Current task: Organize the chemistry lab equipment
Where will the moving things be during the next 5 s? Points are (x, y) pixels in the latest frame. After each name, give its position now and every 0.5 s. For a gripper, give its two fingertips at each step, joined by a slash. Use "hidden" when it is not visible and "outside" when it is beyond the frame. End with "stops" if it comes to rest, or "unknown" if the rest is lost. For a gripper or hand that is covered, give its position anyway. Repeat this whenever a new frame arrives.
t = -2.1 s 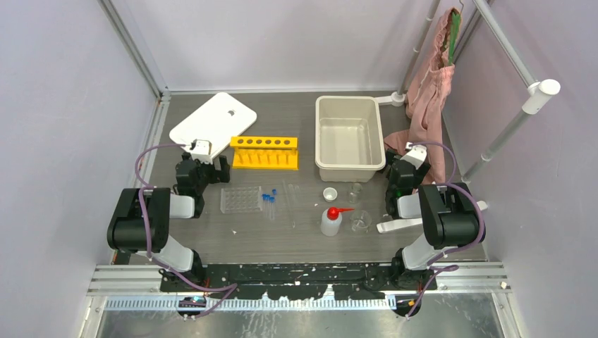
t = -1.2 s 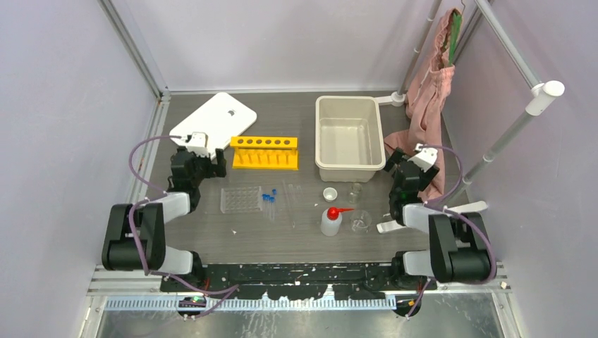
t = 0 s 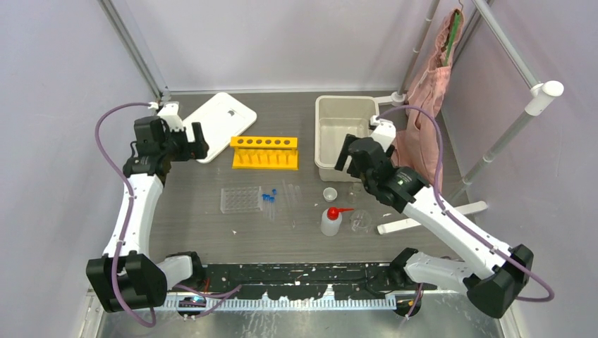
long clear glass test tube: (289, 203) (289, 203) (289, 203) (289, 203) (288, 203) (287, 202) (263, 181) (234, 165) (230, 167) stops
robot's left gripper: (179, 147)/(207, 146) (181, 152)/(208, 151) (181, 155)/(208, 155) (184, 156)/(211, 156) (186, 157)/(212, 157) (190, 158)/(216, 159) (208, 160)/(227, 163) (223, 163)/(232, 164) (228, 167)/(233, 167) stops
robot's right gripper: (341, 157)/(366, 162) (284, 165)/(306, 163) (274, 185)/(286, 183) (278, 186)/(286, 185) (280, 190)/(287, 189) (283, 190)/(288, 189) (253, 147)/(258, 146) (228, 137)/(234, 137) (225, 133)/(230, 133) (220, 134)/(232, 135) (222, 146)/(237, 146)

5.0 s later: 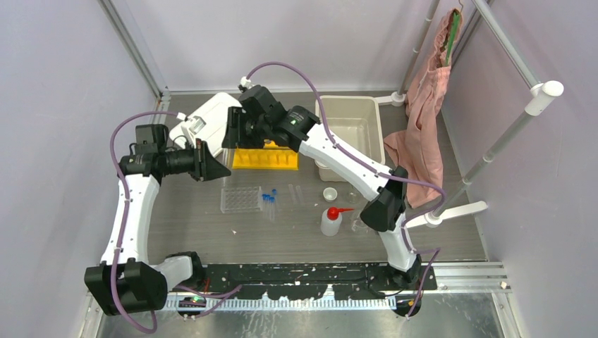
robot's left gripper: (228, 170)/(230, 171) (227, 171)/(229, 173) (227, 172)/(229, 173) (218, 169)/(234, 174) (203, 165)/(223, 161) (199, 167)/(220, 162) stops
robot's right gripper: (223, 146)/(236, 146) (224, 144)/(230, 144) (222, 147)/(230, 147) (231, 140)/(236, 140) (265, 104)/(271, 103) (257, 117)/(263, 115) (258, 121)/(263, 119) (258, 118)/(264, 116) (261, 119)/(266, 118) (262, 126)/(268, 125) (266, 134)/(271, 132)

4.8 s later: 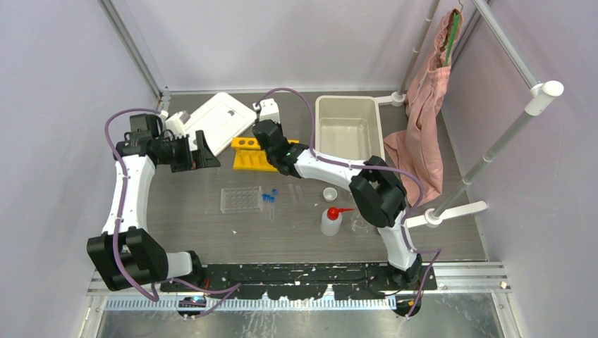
clear glass test tube: (292, 194) (292, 194) (292, 194) (292, 194) (292, 194) (288, 192) (243, 174) (223, 162) (218, 161) stops
robot's left gripper: (198, 167)/(219, 163) (198, 167)/(219, 163) (197, 166)/(219, 163) (196, 164)/(218, 161) (196, 164)/(218, 161) (196, 164)/(218, 161) (209, 162)/(224, 163) (217, 163)/(225, 164) (220, 164)/(221, 164) (221, 168)/(222, 169) (221, 172)/(222, 173)
robot's right gripper: (266, 131)/(271, 130) (265, 136)/(275, 134) (280, 138)/(293, 137) (292, 184)/(297, 184) (291, 192)/(296, 191) (287, 189)/(289, 188) (240, 164)/(243, 164) (218, 151)/(221, 151) (213, 151)/(218, 152) (211, 152)/(229, 152) (209, 157)/(220, 156)

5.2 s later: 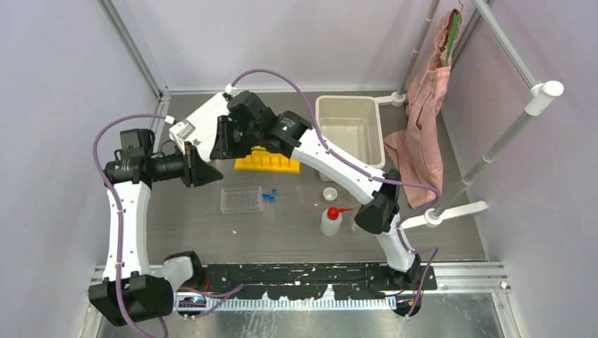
clear glass test tube: (214, 162) hidden hidden hidden hidden hidden hidden hidden hidden (267, 144) (267, 144)
clear glass test tube: (299, 194) (299, 194) (299, 194) (299, 194) (299, 194) (299, 194) (299, 194) (299, 194) (299, 194) (299, 194) (285, 191)
robot's left gripper: (221, 173)/(223, 174) (213, 167)/(228, 172) (199, 167)/(219, 162) (197, 173)/(217, 167) (197, 173)/(217, 168) (196, 174)/(217, 169) (196, 175)/(216, 170) (196, 176)/(216, 172) (192, 173)/(214, 169) stops
robot's right gripper: (212, 157)/(218, 157) (234, 144)/(238, 143) (249, 149)/(252, 148) (244, 139)/(247, 138) (243, 136)/(246, 135) (244, 142)/(247, 140) (245, 145)/(248, 144) (242, 153)/(255, 148) (263, 153)/(273, 152) (294, 186)/(304, 185) (297, 192)/(299, 192)

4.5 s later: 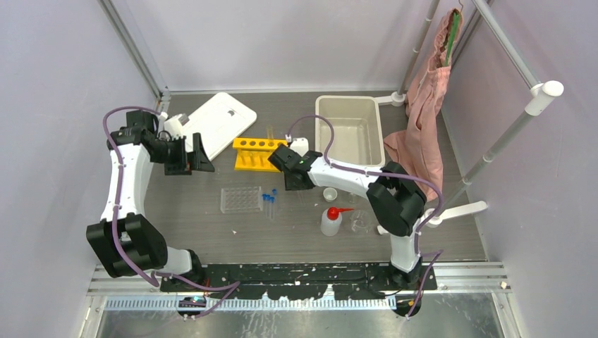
clear glass test tube: (299, 194) (285, 191) (271, 187) (228, 162) (217, 162) (215, 161) (215, 162) (217, 164) (219, 165) (233, 162) hidden
robot's left gripper: (192, 173)/(214, 169) (192, 171)/(213, 167) (201, 170)/(217, 168) (214, 170)/(221, 170) (217, 172)/(221, 171) (218, 172)/(219, 172) (217, 173)/(219, 173) (219, 178)/(221, 179) (220, 178)/(221, 179) (210, 172)/(226, 177) (205, 173)/(224, 174)
robot's right gripper: (294, 186)/(304, 185) (297, 192)/(299, 192) (271, 177)/(272, 177) (225, 153)/(227, 153) (215, 154)/(217, 155) (213, 155)/(215, 155) (202, 144)/(218, 146) (209, 155)/(221, 155) (215, 156)/(218, 156) (249, 145)/(252, 145) (281, 141)/(285, 141)

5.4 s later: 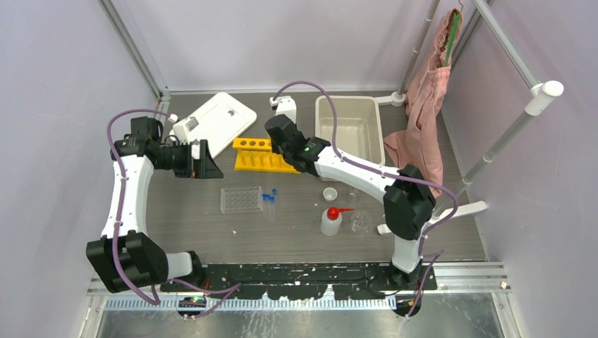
blue-capped test tube: (274, 203) (274, 203) (274, 203) (274, 203) (274, 203) (274, 203) (273, 202) (271, 196) (260, 188) (234, 175) (212, 163)
robot's left gripper: (204, 174)/(223, 174) (204, 174)/(223, 174) (203, 174)/(222, 174) (203, 174)/(222, 175) (203, 174)/(222, 175) (202, 174)/(222, 175) (202, 174)/(221, 175) (202, 175)/(221, 176) (210, 176)/(226, 178) (213, 177)/(224, 179) (218, 179)/(220, 180)
robot's right gripper: (276, 138)/(280, 137) (277, 139)/(280, 139) (277, 141)/(280, 140) (277, 144)/(280, 143) (271, 155)/(282, 153) (274, 190)/(279, 189) (277, 201)/(281, 200) (280, 196)/(281, 196) (240, 169)/(242, 169) (212, 164)/(214, 164) (208, 164)/(214, 165)

